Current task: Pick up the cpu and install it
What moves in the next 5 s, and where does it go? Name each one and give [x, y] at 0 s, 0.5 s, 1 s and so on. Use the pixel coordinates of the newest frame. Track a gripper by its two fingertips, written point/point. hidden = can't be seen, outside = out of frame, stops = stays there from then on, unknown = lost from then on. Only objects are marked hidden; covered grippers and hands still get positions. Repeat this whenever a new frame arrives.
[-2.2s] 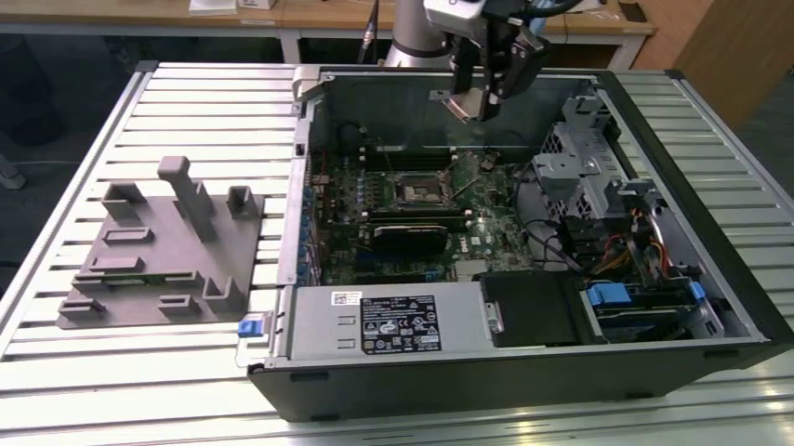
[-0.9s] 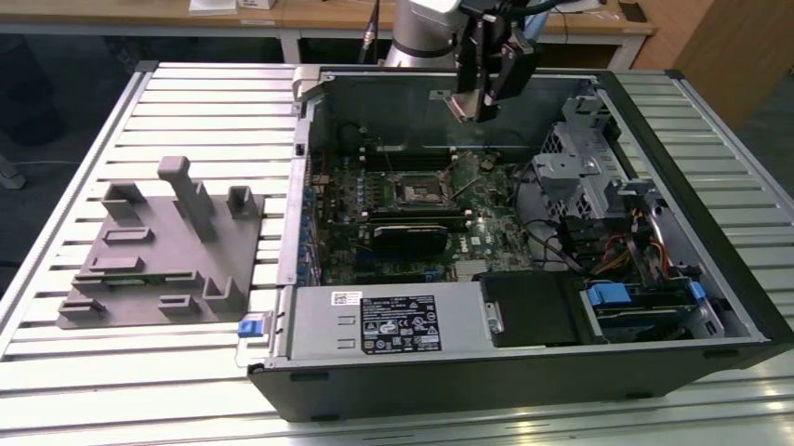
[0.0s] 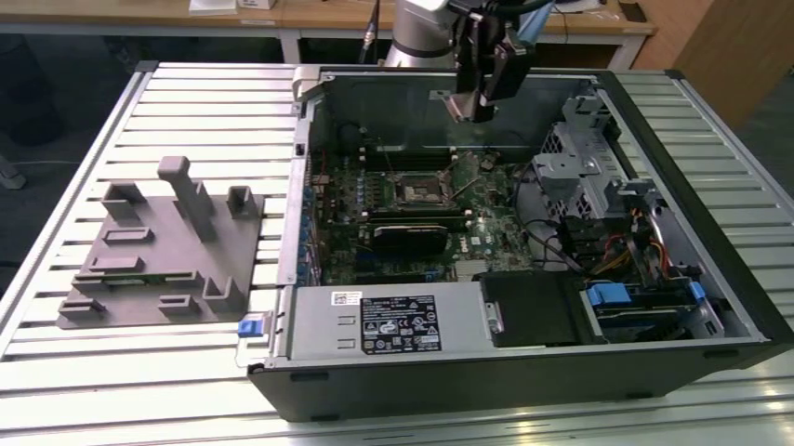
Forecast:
square silver CPU: [468, 107] [467, 108] [466, 109] [465, 110] [464, 111] [464, 113] [464, 114] [462, 116] [459, 117] [454, 119] [449, 120]
gripper: [479, 127]/[465, 102] [476, 128]/[462, 103] [473, 129]/[461, 104] [472, 132]/[461, 106] [471, 133]/[461, 108] [470, 134]/[461, 109] [470, 136]/[461, 110] [469, 137]/[460, 112] [465, 139]/[458, 114] [457, 142]/[451, 117] [453, 140]/[447, 116]

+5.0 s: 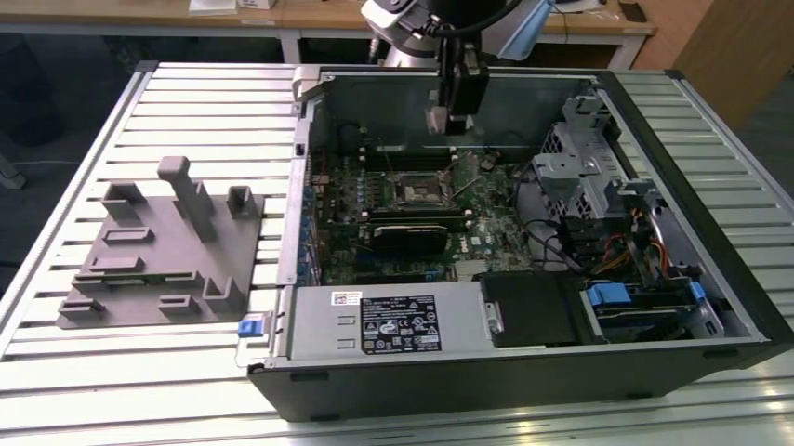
square silver CPU: [449, 120] [448, 123] [447, 126] [445, 129] [444, 133] [442, 136] [441, 140] [439, 144] [437, 148] stops
gripper: [453, 140]/[447, 116] [450, 141]/[445, 117] [449, 146]/[443, 122] [448, 149]/[442, 125] [447, 151]/[442, 127] [447, 153]/[442, 130] [445, 157]/[440, 134] [442, 163]/[437, 139] stops

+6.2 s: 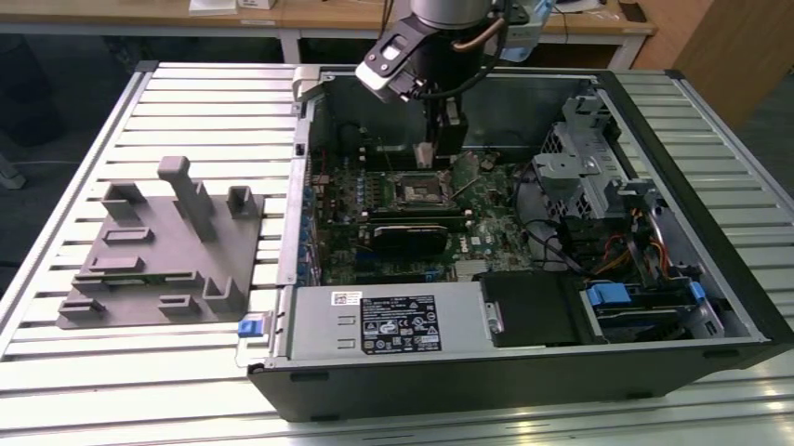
square silver CPU: [435, 155] [434, 156] [431, 158] [429, 161] [428, 164] [427, 167] [426, 169] [425, 170] [424, 173] stops
gripper: [439, 172]/[434, 149] [437, 173]/[431, 150] [434, 175]/[429, 152] [432, 176]/[427, 153] [430, 180]/[426, 158] [429, 184]/[425, 161] [428, 183]/[424, 161] [426, 184]/[422, 162] [426, 188]/[422, 166] stops

